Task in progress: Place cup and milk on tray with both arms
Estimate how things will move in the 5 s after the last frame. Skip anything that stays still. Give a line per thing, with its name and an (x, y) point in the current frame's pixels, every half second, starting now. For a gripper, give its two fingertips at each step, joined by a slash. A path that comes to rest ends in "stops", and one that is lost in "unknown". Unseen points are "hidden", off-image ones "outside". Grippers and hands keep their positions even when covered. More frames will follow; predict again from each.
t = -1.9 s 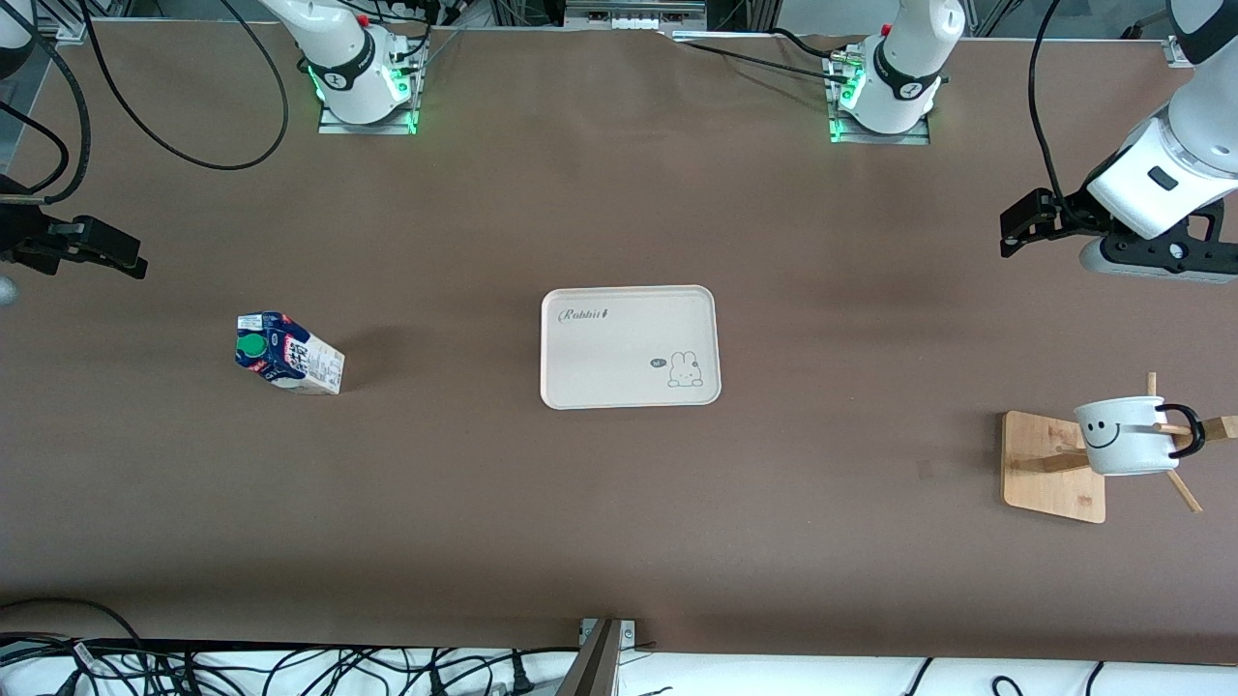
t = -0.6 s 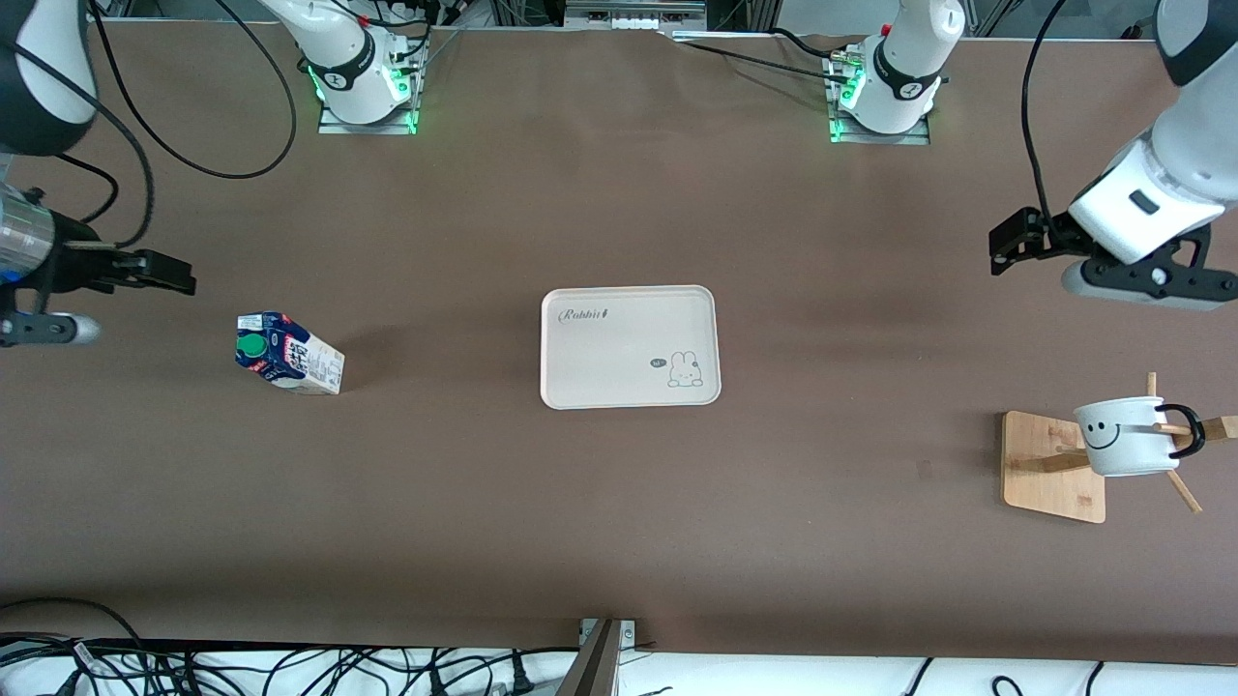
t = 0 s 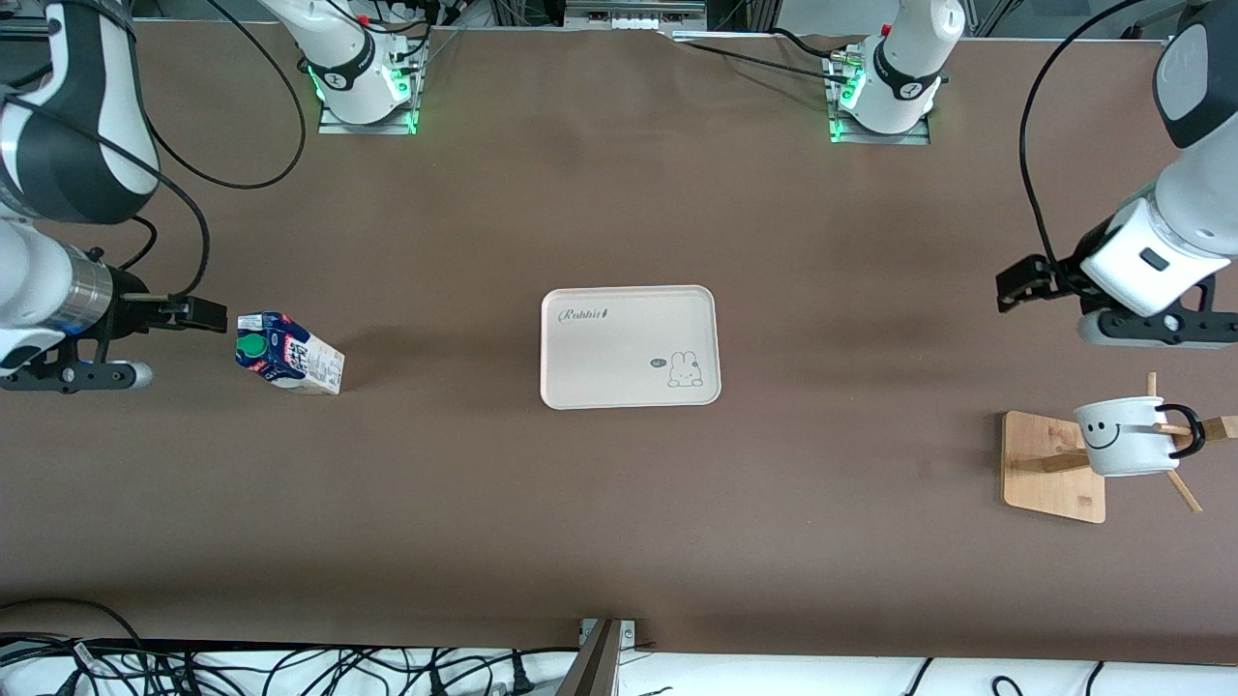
white smiley cup with black handle: (1132, 435) (1132, 435) (1132, 435) (1132, 435) (1132, 435) (1134, 439) (1135, 443) (1131, 445) (1123, 441) (1103, 428) (1036, 383)
robot's left gripper: (1003, 305)/(1079, 307) (1020, 347)/(1085, 332) (1046, 368)/(1102, 350) (1053, 375)/(1095, 353) (1064, 408)/(1105, 386) (1075, 431)/(1113, 409) (1085, 431)/(1098, 424) (1089, 430)/(1096, 426) (1094, 430)/(1098, 428) (1059, 407)/(1063, 406) (1003, 364)/(1007, 363)
robot's right gripper: (148, 326)/(220, 326) (164, 327)/(235, 324) (184, 334)/(244, 335) (202, 349)/(259, 349) (208, 356)/(266, 355) (224, 355)/(281, 351) (228, 351)/(284, 344) (229, 348)/(284, 341) (231, 346)/(285, 340) (249, 342)/(287, 337) (246, 343)/(282, 339)

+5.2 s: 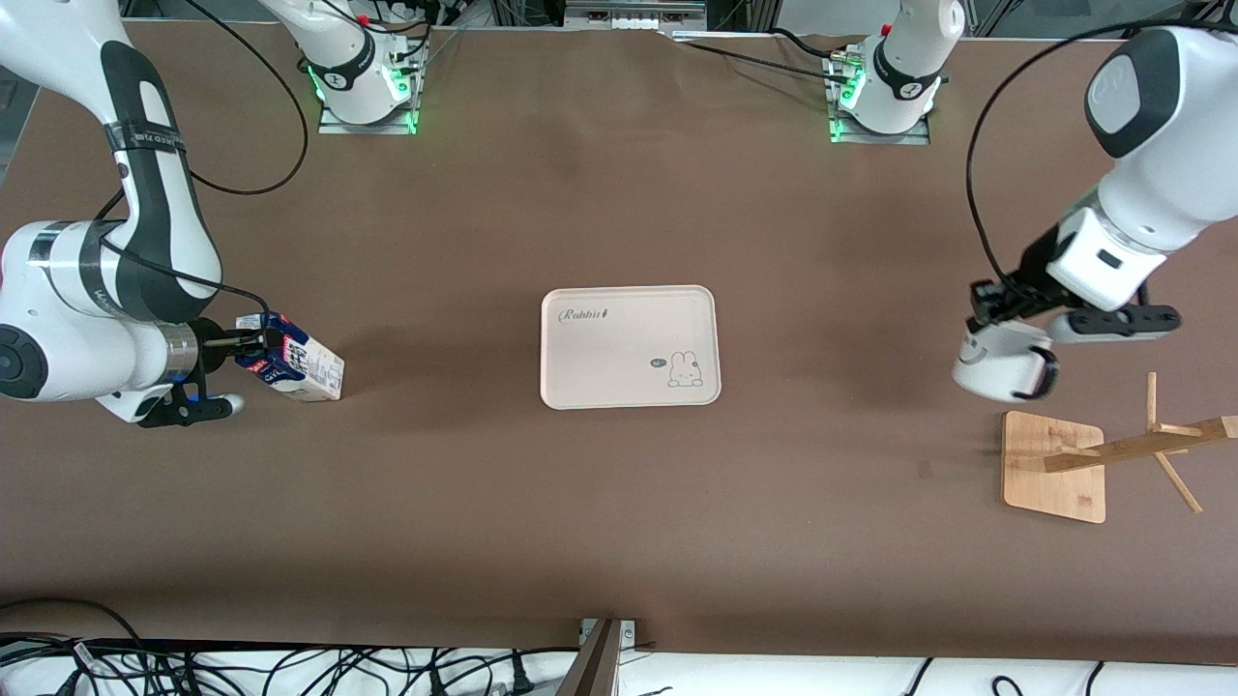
blue and white milk carton: (290, 358) (290, 358) (290, 358) (289, 354) (291, 338) (323, 322) (402, 327) (480, 331) (526, 319) (558, 300) (579, 301)
white smiley cup with black handle: (1004, 362) (874, 319) hidden (698, 305) stops
robot's left gripper: (972, 328)/(977, 328) (843, 277)/(848, 278) (726, 271)/(730, 270) (672, 300)/(676, 299) (657, 299)/(661, 298) (656, 316)/(686, 304) (677, 327)/(731, 311) (809, 336)/(877, 336) (970, 336)/(1047, 351) (1006, 305)/(1088, 315) (1016, 290)/(1097, 297)
robot's right gripper: (244, 343)/(277, 339) (245, 342)/(275, 339) (245, 342)/(274, 338) (248, 341)/(273, 338) (236, 315)/(261, 311) (278, 299)/(304, 294) (365, 294)/(393, 291) (460, 294)/(487, 294) (507, 279)/(533, 276) (528, 263)/(554, 259) (546, 263)/(571, 259)

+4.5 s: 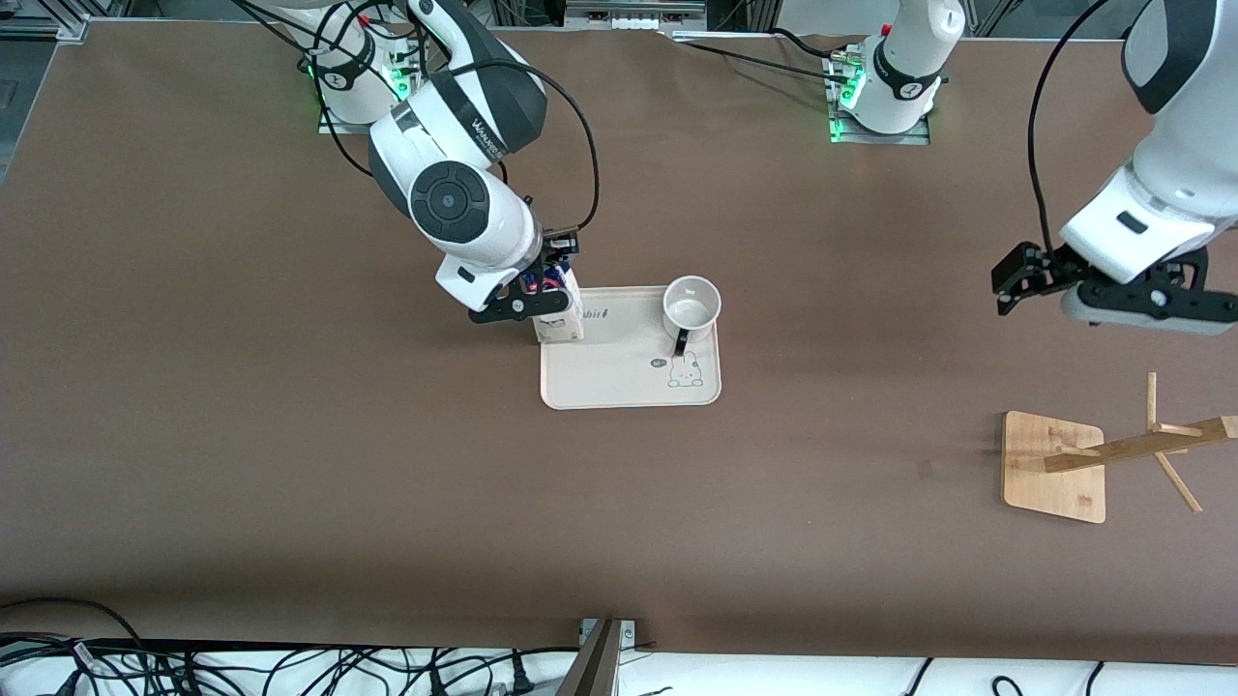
blue and white milk carton: (557, 300) (578, 301) (592, 305) (579, 319) stops
robot's right gripper: (527, 263)/(553, 259) (544, 262)/(569, 258) (568, 279)/(592, 275) (548, 298)/(572, 294) (539, 296)/(587, 290) (514, 284)/(572, 275) (374, 236)/(443, 236) (161, 258)/(231, 272) (104, 274)/(171, 295) (64, 283)/(142, 303) (96, 293)/(170, 306)

